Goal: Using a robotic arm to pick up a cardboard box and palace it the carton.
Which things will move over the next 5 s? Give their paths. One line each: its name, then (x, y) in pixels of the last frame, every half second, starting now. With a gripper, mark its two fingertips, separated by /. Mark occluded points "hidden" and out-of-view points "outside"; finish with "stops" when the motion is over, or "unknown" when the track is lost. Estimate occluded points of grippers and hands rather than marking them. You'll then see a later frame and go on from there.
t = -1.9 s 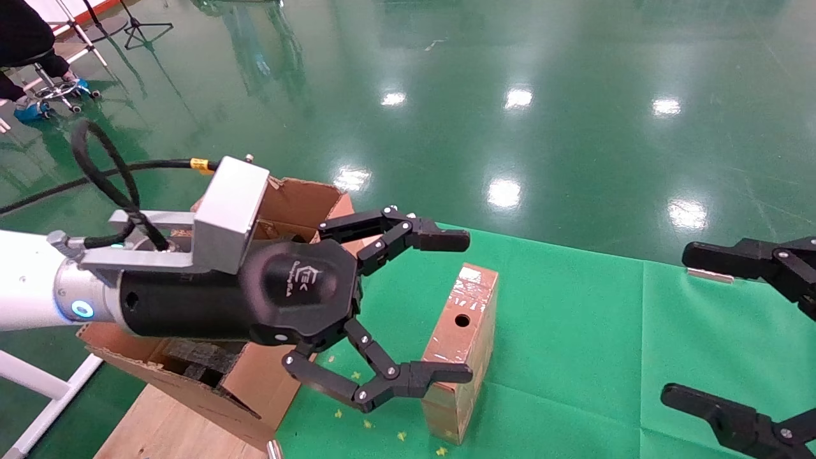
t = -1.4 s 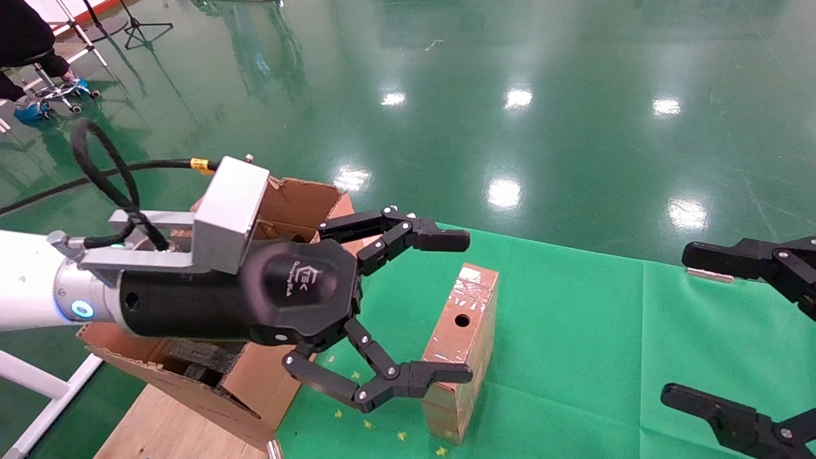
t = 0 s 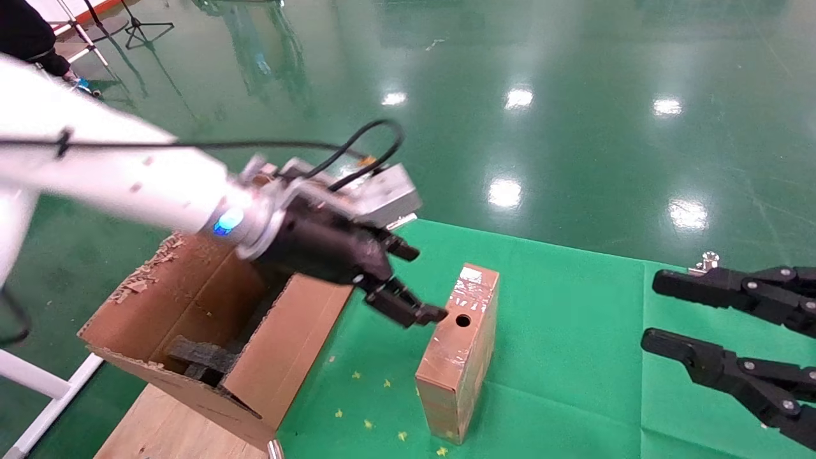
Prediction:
small taped cardboard box: (458, 353) (458, 353) (458, 353) (458, 353) (453, 353) (449, 352) (368, 293) (234, 195) (196, 234) (189, 286) (199, 301)
robot's left gripper: (455, 304)/(433, 255) (491, 302)/(453, 265) (501, 341)/(461, 301) (495, 351)/(458, 307) (495, 350)/(459, 308) (493, 343)/(465, 311) (426, 230)/(414, 217) (258, 147)/(247, 139) (195, 227)/(185, 220) (190, 261)/(182, 256) (198, 273)/(190, 268)
robot's right gripper: (777, 382)/(785, 320) (772, 357)/(775, 339) (772, 351)/(773, 344) (772, 351)/(773, 344) (772, 356)/(775, 339) (777, 381)/(785, 320) (798, 419)/(809, 301) (812, 437)/outside stops

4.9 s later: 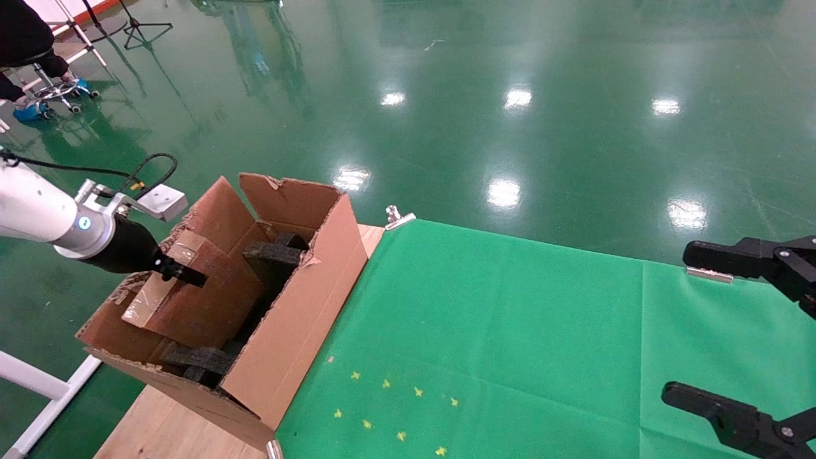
small taped cardboard box: (195, 297) (216, 314) (237, 331) (237, 331) (237, 331) (237, 331) (237, 331) (237, 331) hidden hidden hidden
robot's left gripper: (198, 272)/(190, 268) (200, 273)/(187, 266) (218, 260)/(195, 246) (260, 217)/(232, 193) (290, 222)/(264, 195) (364, 245)/(344, 210) (422, 273)/(407, 223) (456, 314)/(448, 236) (465, 369)/(466, 254) stops

